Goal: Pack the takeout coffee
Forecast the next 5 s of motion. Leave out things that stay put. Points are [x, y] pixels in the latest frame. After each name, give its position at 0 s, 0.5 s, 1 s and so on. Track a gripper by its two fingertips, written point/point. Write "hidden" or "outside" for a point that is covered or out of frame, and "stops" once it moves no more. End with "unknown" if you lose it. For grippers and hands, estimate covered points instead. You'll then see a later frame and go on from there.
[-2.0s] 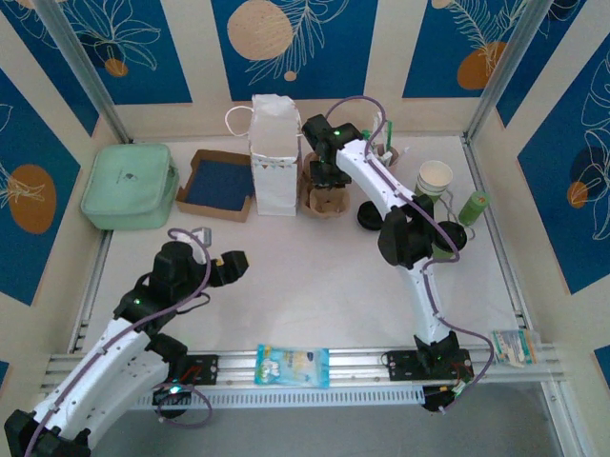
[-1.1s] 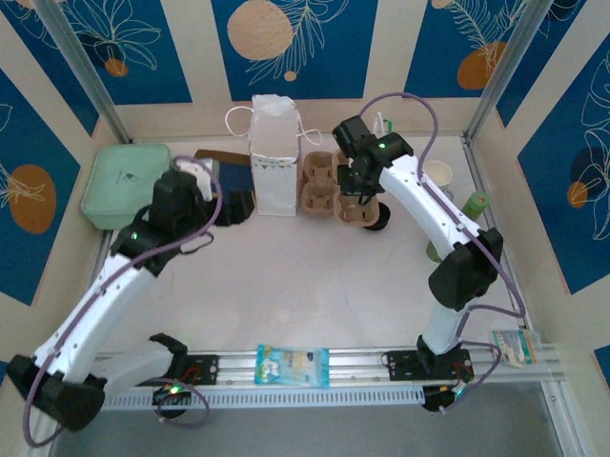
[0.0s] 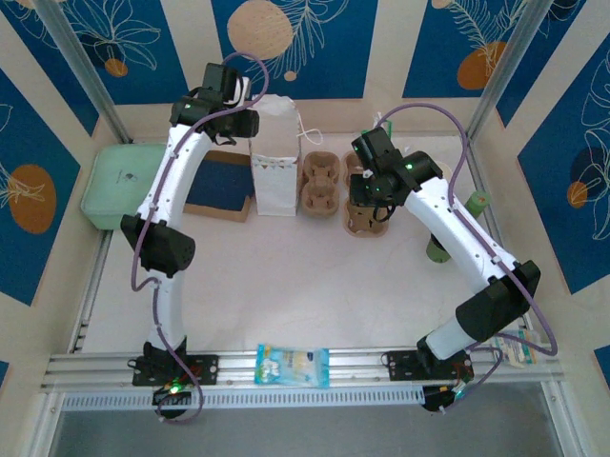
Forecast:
white paper bag: [275, 158] [275, 158] [273, 158] [266, 175] [270, 195] [279, 220] [283, 225] stops
brown pulp cup carrier: [366, 193] [366, 193] [366, 192] [368, 194] [375, 194] [380, 186] [375, 179] [357, 174] [320, 170] [292, 171] [279, 178]
robot's left gripper: [236, 123]/[251, 125] [240, 128]/[249, 129] [245, 131]/[246, 131] [238, 135]/[239, 135] [241, 162]/[241, 162] [248, 195]/[249, 194] [256, 208]/[260, 205] [245, 210]/[266, 204] [212, 167]/[233, 162] [219, 173]/[239, 168] [229, 185]/[245, 182]
robot's right gripper: [359, 196]/[370, 196] [358, 195]/[369, 195] [359, 194]/[370, 194] [361, 195]/[372, 195] [371, 197]/[383, 198] [376, 186]/[388, 186] [377, 181]/[389, 181] [351, 175]/[363, 173] [313, 171]/[325, 168] [284, 174]/[294, 171] [276, 181]/[286, 178]

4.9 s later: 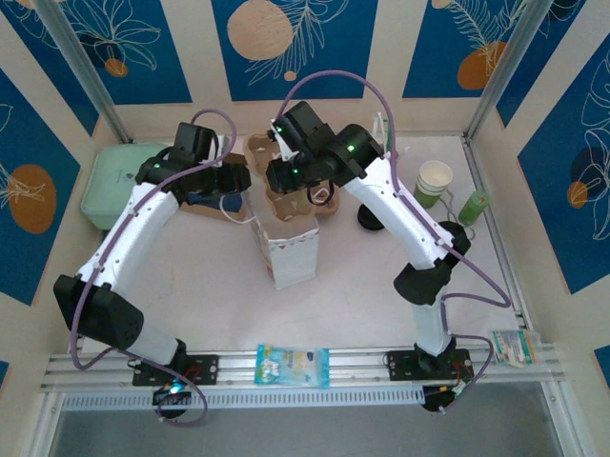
white paper bag: [283, 226] [284, 226] [284, 226] [284, 227] [283, 228] [281, 228] [281, 230] [280, 231] [280, 234] stops
brown pulp cup carrier: [279, 178] [279, 180] [278, 187] [277, 189] [278, 193] [280, 196] [280, 201] [280, 206] [279, 211] [279, 217] [282, 224]
robot's left gripper: [228, 184]/[245, 180] [233, 185]/[243, 182] [239, 184]/[242, 183] [241, 184]/[242, 183] [241, 185]/[242, 185] [241, 185]/[242, 185] [241, 186]/[242, 185] [242, 188]/[242, 187] stops
robot's right gripper: [276, 180]/[286, 177] [277, 182]/[286, 178] [276, 189]/[285, 185] [274, 190]/[283, 186] [276, 194]/[285, 190] [277, 195]/[286, 192] [276, 201]/[285, 198] [277, 203]/[285, 200] [274, 210]/[283, 207] [276, 217]/[285, 214] [279, 223]/[288, 220]

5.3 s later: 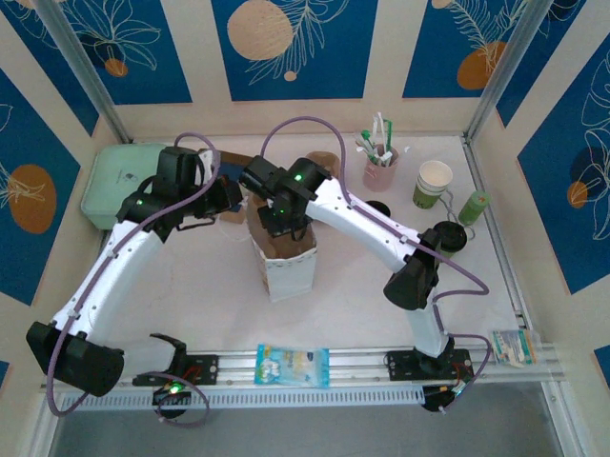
brown pulp cup carrier: [282, 227] [285, 229] [284, 232] [284, 234] [287, 237] [285, 239] [286, 241] [287, 245] [285, 253] stops
robot's right gripper: [279, 228]/[288, 225] [282, 237]/[290, 234] [282, 240]/[290, 237] [282, 244]/[290, 241] [284, 249]/[292, 247] [284, 252]/[292, 250] [286, 256]/[294, 254] [286, 259]/[294, 257] [287, 264]/[294, 263] [286, 268]/[295, 266] [281, 267]/[299, 263]

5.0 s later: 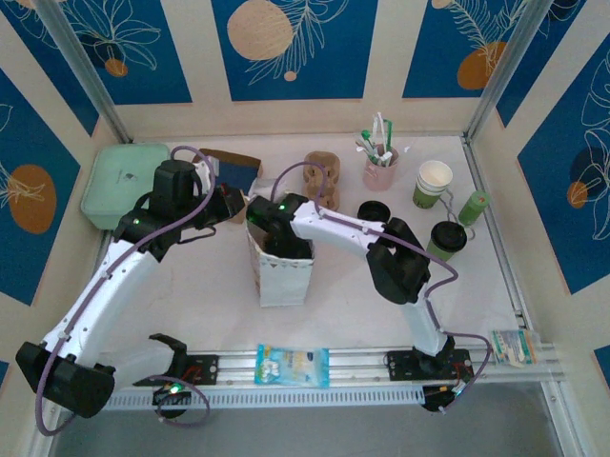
white paper bag: [280, 244] [284, 243] [286, 244] [286, 244] [286, 244] [286, 244] [286, 240] [281, 225] [281, 226] [290, 235] [299, 245]
brown pulp cup carrier: [282, 257] [286, 257] [289, 259] [289, 259] [289, 259] [289, 259] [290, 254] [294, 231] [289, 218] [297, 234] [305, 250]
robot's left gripper: [243, 199]/[245, 199] [238, 197]/[244, 195] [235, 202]/[245, 198] [232, 206]/[245, 202] [234, 209]/[248, 205] [235, 210]/[248, 206] [239, 212]/[252, 210] [240, 204]/[247, 204] [238, 202]/[243, 203] [236, 198]/[244, 198] [232, 197]/[249, 195]
robot's right gripper: [281, 267]/[299, 263] [278, 258]/[303, 251] [266, 231]/[295, 223] [268, 203]/[297, 194] [287, 189]/[311, 180] [290, 193]/[303, 186] [298, 188]/[298, 188] [296, 180]/[296, 180] [302, 183]/[303, 183] [299, 174]/[299, 174] [302, 197]/[302, 197]

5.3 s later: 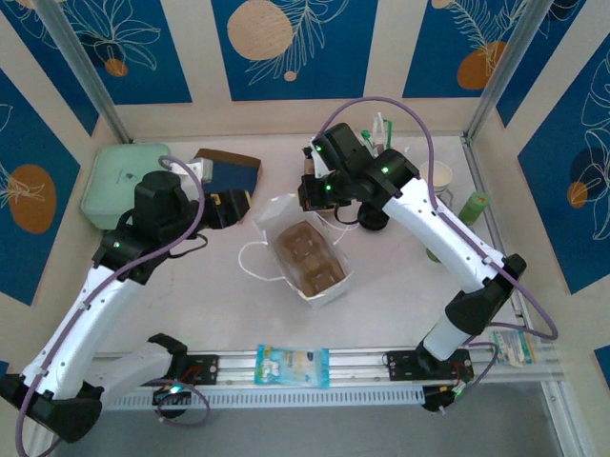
robot's left gripper: [229, 198]/[248, 196] [225, 202]/[245, 200] [218, 216]/[238, 214] [220, 229]/[239, 228] [223, 253]/[238, 250] [235, 262]/[248, 257] [247, 251]/[259, 246] [257, 225]/[269, 220] [258, 217]/[272, 211] [241, 223]/[259, 217] [233, 231]/[255, 225]
robot's right gripper: [305, 198]/[305, 198] [307, 199]/[307, 199] [299, 193]/[304, 193] [304, 181]/[318, 180] [351, 175]/[368, 176] [369, 221]/[387, 223] [357, 251]/[374, 252] [339, 257]/[355, 259] [343, 255]/[363, 257] [363, 235]/[398, 243] [401, 222]/[438, 238]

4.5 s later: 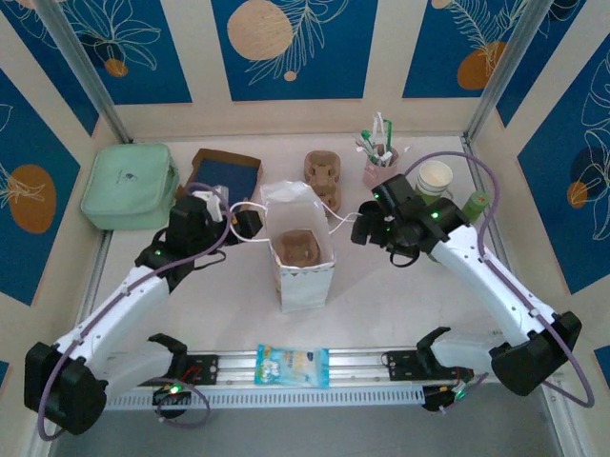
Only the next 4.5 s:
robot's left gripper: [241, 222]/[260, 217] [233, 230]/[255, 225] [230, 242]/[253, 236] [227, 253]/[250, 248] [225, 260]/[248, 254] stops
robot's right gripper: [363, 236]/[398, 243] [401, 222]/[437, 238] [436, 214]/[465, 241] [446, 215]/[468, 246] [443, 216]/[464, 246] [440, 221]/[460, 250] [438, 224]/[458, 252] [436, 228]/[456, 256] [434, 232]/[454, 259] [434, 234]/[453, 260]

